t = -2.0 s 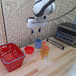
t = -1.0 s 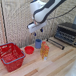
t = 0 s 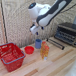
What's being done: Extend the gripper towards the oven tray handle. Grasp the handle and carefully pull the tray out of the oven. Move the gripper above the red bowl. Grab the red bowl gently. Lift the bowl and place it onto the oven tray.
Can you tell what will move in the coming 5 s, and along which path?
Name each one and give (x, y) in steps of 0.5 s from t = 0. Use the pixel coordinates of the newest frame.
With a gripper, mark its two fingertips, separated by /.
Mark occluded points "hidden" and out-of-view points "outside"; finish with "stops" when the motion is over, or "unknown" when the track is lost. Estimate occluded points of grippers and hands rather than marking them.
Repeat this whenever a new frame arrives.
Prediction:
gripper: (43, 29)/(38, 34) (44, 29)/(41, 34) (50, 30)/(47, 35) (56, 30)/(53, 35) (62, 32)/(59, 37) (66, 33)/(62, 38) (68, 34)/(65, 39) (70, 35)/(67, 39) (70, 36)/(68, 39) (70, 36)/(69, 36) (69, 36)/(69, 36)

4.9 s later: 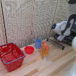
dark metal oven tray: (69, 33) (66, 34) (65, 35) stops
gripper: (69, 36)/(69, 36) (65, 38)/(65, 38) (63, 39)/(63, 39) (62, 38)/(60, 40) (61, 35)/(57, 39) (60, 32)/(55, 36) (61, 32)/(55, 36) (59, 34)/(53, 37) (55, 35)/(50, 38) (52, 34)/(46, 36) (49, 36)/(42, 37)

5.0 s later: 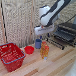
red bowl: (29, 50) (29, 50) (29, 50) (29, 50) (29, 50) (27, 50) (26, 49) (25, 46) (25, 38) (29, 32) (36, 28)
gripper: (49, 36)/(42, 37) (44, 38)/(37, 40) (39, 42)/(32, 44) (37, 45)/(31, 46) (35, 47)/(29, 48) (32, 47)/(30, 48) (31, 48)/(31, 48) (30, 44)/(30, 44) (30, 36)/(30, 36) (34, 29)/(33, 29) (41, 25)/(41, 25)

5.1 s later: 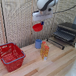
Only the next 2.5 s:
red bowl: (38, 27) (44, 27) (51, 28) (57, 29) (61, 31) (63, 34)
gripper: (43, 25)/(43, 25) (50, 25)/(50, 25) (57, 26)/(56, 26) (63, 27)/(63, 27) (67, 30)/(67, 30) (70, 31)/(70, 31)

